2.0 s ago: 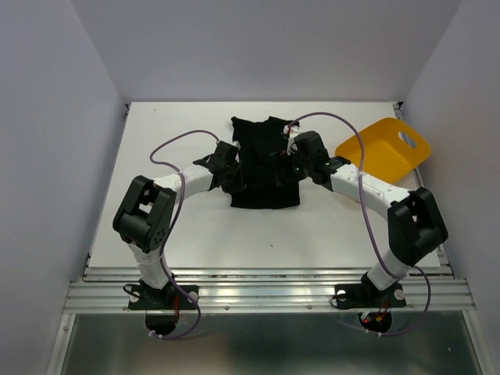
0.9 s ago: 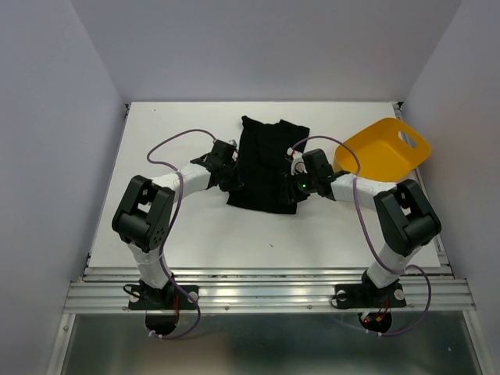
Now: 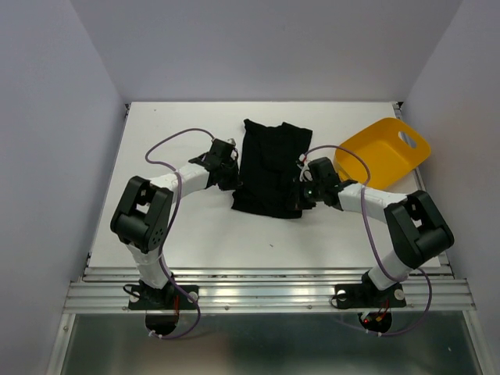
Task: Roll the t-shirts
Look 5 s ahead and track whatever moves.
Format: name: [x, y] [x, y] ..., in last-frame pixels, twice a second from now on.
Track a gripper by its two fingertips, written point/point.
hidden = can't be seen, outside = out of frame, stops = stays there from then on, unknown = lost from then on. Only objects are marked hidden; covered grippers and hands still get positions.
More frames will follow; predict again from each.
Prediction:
robot's left gripper: [241, 187]/[241, 187] [248, 183]/[248, 183] [255, 194]/[255, 194] [252, 203]/[252, 203] [247, 203]/[247, 203] [238, 203]/[245, 202] [244, 207]/[247, 207] [244, 208]/[244, 208] stops
robot's right gripper: [284, 208]/[285, 208] [286, 210]/[294, 211] [295, 197]/[298, 197] [294, 204]/[294, 204] [296, 201]/[296, 201] [296, 199]/[296, 199] [292, 199]/[293, 199] [287, 205]/[288, 205] [288, 206]/[298, 207] [299, 212]/[310, 214] [306, 212]/[306, 212]

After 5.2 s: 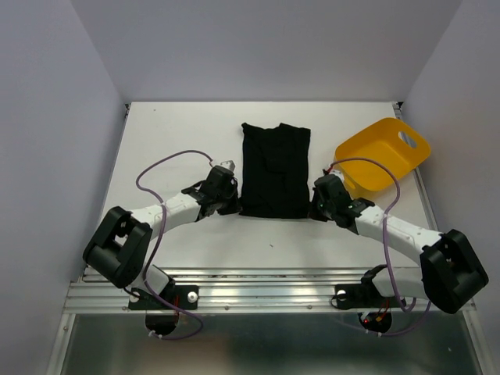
robot's left gripper: [241, 208]/[241, 208] [237, 208]/[237, 208] [238, 213]/[238, 213] [236, 206]/[247, 204] [244, 205]/[244, 205] [240, 205]/[240, 205] [238, 209]/[238, 209] [240, 188]/[240, 188] [246, 198]/[246, 198] [245, 199]/[245, 199] [251, 182]/[251, 182]
robot's right gripper: [308, 211]/[308, 211] [307, 210]/[307, 210] [304, 216]/[309, 217] [301, 209]/[308, 210] [304, 208]/[304, 208] [305, 207]/[305, 207] [301, 205]/[305, 206] [297, 188]/[297, 188] [293, 198]/[293, 198] [296, 200]/[296, 200] [288, 187]/[288, 187]

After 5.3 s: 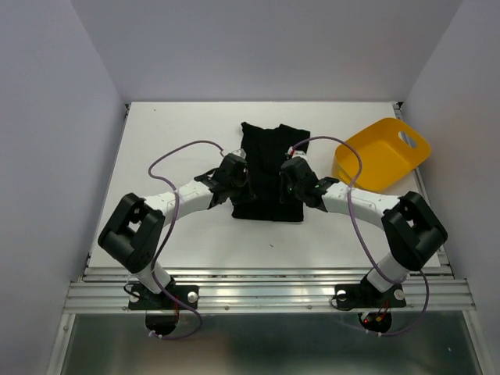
black t-shirt: [271, 174] [268, 180] [264, 185] [261, 190] [258, 195] [255, 200] [254, 198] [254, 197] [253, 195] stops
robot's left gripper: [256, 197]/[256, 197] [251, 203]/[251, 203] [245, 197]/[245, 197] [241, 209]/[241, 209] [230, 203]/[230, 203] [201, 175]/[201, 175] [161, 159]/[161, 159] [190, 194]/[190, 194] [210, 218]/[210, 218] [213, 219]/[213, 219] [219, 225]/[219, 225]
robot's right gripper: [280, 196]/[280, 196] [277, 200]/[277, 200] [293, 181]/[293, 181] [289, 186]/[289, 186] [286, 196]/[286, 196] [255, 218]/[255, 218] [220, 197]/[232, 193] [249, 217]/[259, 216] [238, 227]/[244, 228] [236, 234]/[239, 234] [235, 235]/[235, 235]

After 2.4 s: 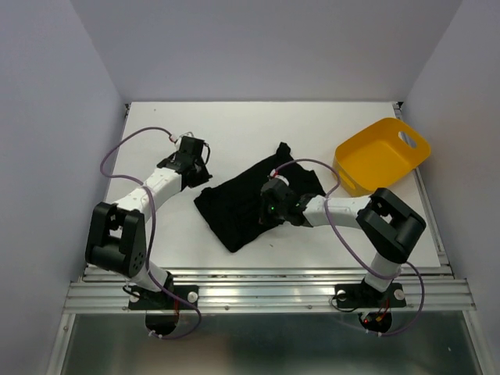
black t-shirt: [255, 200] [254, 198] [254, 197] [253, 195] [253, 194] [253, 192] [252, 191] [252, 189] [251, 188] stops
robot's left gripper: [204, 180]/[204, 180] [163, 159]/[163, 159] [183, 188]/[183, 188] [210, 216]/[210, 216] [212, 219]/[212, 219] [219, 225]/[219, 225] [219, 229]/[219, 229] [220, 231]/[220, 231] [218, 231]/[218, 231] [217, 232]/[217, 232] [219, 222]/[219, 222]
robot's right gripper: [257, 219]/[257, 219] [229, 197]/[240, 194] [244, 218]/[254, 216] [239, 227]/[245, 227] [236, 234]/[240, 234] [235, 235]/[235, 235] [240, 227]/[240, 227] [245, 228]/[245, 228] [246, 228]/[246, 228] [248, 225]/[248, 225] [248, 224]/[248, 224]

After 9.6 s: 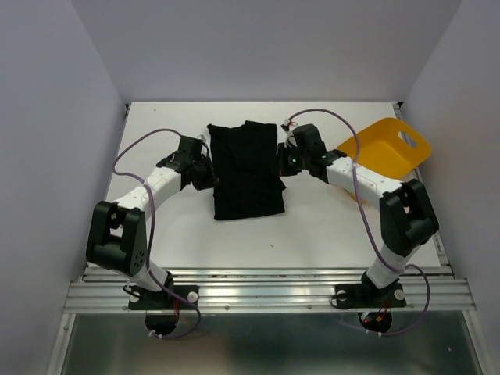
black t-shirt: [247, 171] [247, 173] [248, 174] [248, 176] [248, 178] [249, 180] [249, 181] [249, 183] [250, 185] stops
robot's left gripper: [219, 185]/[219, 185] [220, 215]/[220, 215] [211, 207]/[220, 203] [224, 193]/[224, 193] [226, 189]/[226, 189] [230, 170]/[230, 170] [224, 155]/[224, 155] [222, 169]/[222, 169] [219, 183]/[224, 181] [221, 199]/[231, 196] [231, 199]/[231, 199]
robot's right gripper: [269, 172]/[269, 172] [273, 214]/[273, 214] [271, 230]/[276, 228] [272, 192]/[273, 192] [269, 180]/[270, 180] [269, 162]/[272, 162] [246, 183]/[250, 182] [254, 219]/[258, 217] [274, 197]/[284, 197] [288, 205]/[301, 208] [292, 208]/[292, 208]

